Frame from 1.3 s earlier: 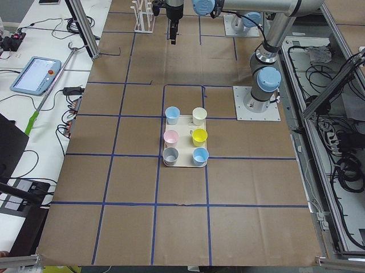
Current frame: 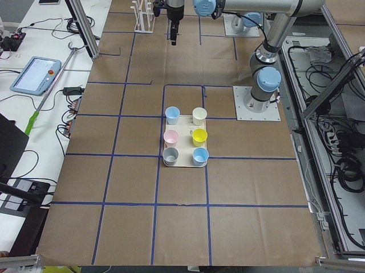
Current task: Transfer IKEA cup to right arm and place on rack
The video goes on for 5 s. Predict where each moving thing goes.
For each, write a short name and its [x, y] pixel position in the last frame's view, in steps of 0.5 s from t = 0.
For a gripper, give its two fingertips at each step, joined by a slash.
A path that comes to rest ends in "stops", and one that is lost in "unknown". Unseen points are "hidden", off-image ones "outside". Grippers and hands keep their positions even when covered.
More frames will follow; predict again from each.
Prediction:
light blue cup: [172, 115] [172, 115] [172, 115] [172, 115] [172, 115] [172, 115] [173, 115] [174, 114] [174, 111] [161, 93] [150, 74]
robot's left gripper: [174, 46]/[176, 34] [178, 59]/[180, 47] [181, 84]/[182, 71] [177, 96]/[177, 83] [174, 109]/[175, 97] [173, 115]/[174, 103] [175, 115]/[176, 104] [178, 110]/[178, 109] [176, 106]/[176, 105] [163, 88]/[163, 87] [146, 63]/[146, 63]
robot's right gripper: outside outside outside outside outside outside outside outside outside outside outside/[171, 7]

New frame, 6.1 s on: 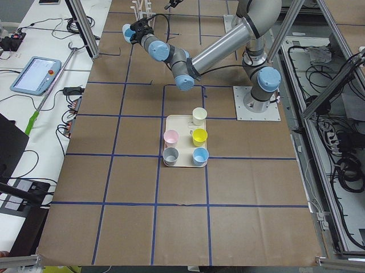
light blue cup: [129, 32] [143, 25] [154, 19] [155, 19] stops
robot's left gripper: [136, 31]/[137, 31] [151, 25]/[152, 25] [162, 20]/[163, 20] stops
robot's right gripper: outside/[165, 10] outside/[161, 8] outside/[161, 10] [154, 1]/[162, 13] [156, 4]/[164, 15] [157, 8]/[165, 19] [157, 9]/[166, 21] [153, 11]/[162, 23] [150, 12]/[159, 23] [149, 13]/[158, 25] [150, 17]/[156, 25]

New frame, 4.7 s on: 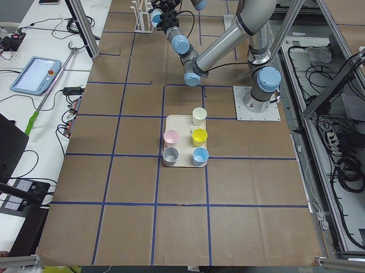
light blue cup: [157, 18] [157, 18] [157, 18] [156, 16] [151, 9] [148, 6] hidden hidden hidden [130, 2] [131, 3]
robot's left gripper: [163, 18]/[164, 18] [164, 18]/[164, 18] [162, 18]/[164, 17] [158, 20]/[166, 16] [152, 23]/[165, 16] [143, 31]/[156, 22] [122, 45]/[132, 32] [127, 51]/[131, 38] [149, 55]/[150, 43] [160, 50]/[161, 38] [169, 51]/[170, 39]
robot's right gripper: [149, 14]/[158, 25] [150, 16]/[156, 24] [150, 16]/[156, 24] [150, 16]/[156, 24] [145, 10]/[151, 18] outside/[141, 1] outside outside outside [124, 2]/outside [125, 3]/outside

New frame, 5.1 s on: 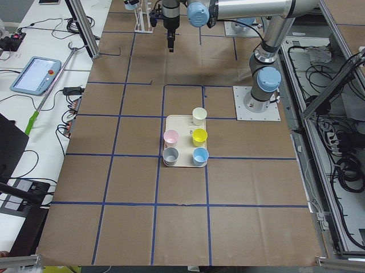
light blue cup: [131, 3] [132, 7] [133, 10] stops
cream cup: [199, 116] [199, 116] [199, 116] [199, 116] [199, 116] [199, 116] [199, 116] [199, 116] [198, 117] [186, 110] [164, 96]
robot's left gripper: [171, 52]/[172, 41] [176, 70]/[177, 58] [185, 88]/[185, 75] [194, 92]/[194, 78] [196, 103]/[195, 90] [200, 112]/[198, 99] [201, 116]/[199, 103] [199, 116]/[199, 108] [199, 112]/[199, 112] [192, 106]/[192, 106] [167, 89]/[168, 89]
robot's right gripper: [124, 3]/outside [125, 3]/outside outside outside outside outside/[143, 3] outside/[143, 2] stops

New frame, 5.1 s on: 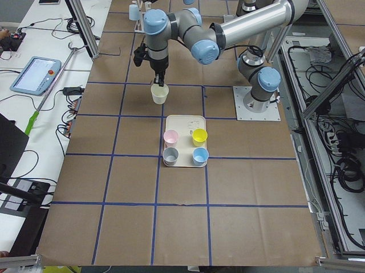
cream cup: [160, 94] [140, 69] [121, 44] [125, 32] [130, 24] [135, 22] [141, 19] stops
robot's left gripper: [162, 86]/[162, 86] [135, 61]/[136, 61] [127, 40]/[127, 40] [131, 29]/[132, 29] [137, 24]/[137, 24] [150, 26]/[151, 25] [152, 22]/[153, 22] [150, 18]/[150, 18] stops
robot's right gripper: outside/[143, 2] outside/[143, 2] outside/[143, 3] outside/[144, 4] outside/[144, 4] outside/[144, 3] outside/[143, 3] outside/[145, 6] outside/[149, 13] [143, 3]/[151, 17] [141, 5]/[148, 19]

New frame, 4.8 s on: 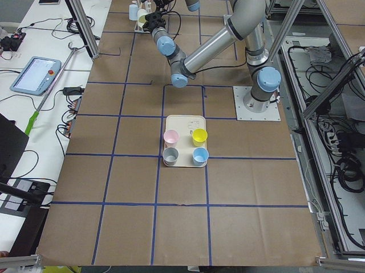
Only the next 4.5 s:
robot's left gripper: [150, 19]/[151, 19] [150, 19]/[151, 19] [150, 19]/[151, 19] [150, 19]/[151, 19] [150, 19]/[151, 19] [150, 18]/[151, 18] [147, 19]/[153, 17] [143, 21]/[157, 16] [135, 29]/[149, 22] [116, 39]/[129, 29]
robot's right gripper: [142, 4]/[149, 17] [139, 8]/[147, 21] [138, 8]/[145, 22] [137, 11]/[145, 24] [137, 13]/[144, 25] [137, 15]/[143, 25] [137, 15]/[143, 24] [136, 13]/[142, 23] [131, 6]/[137, 16] outside/[132, 3]

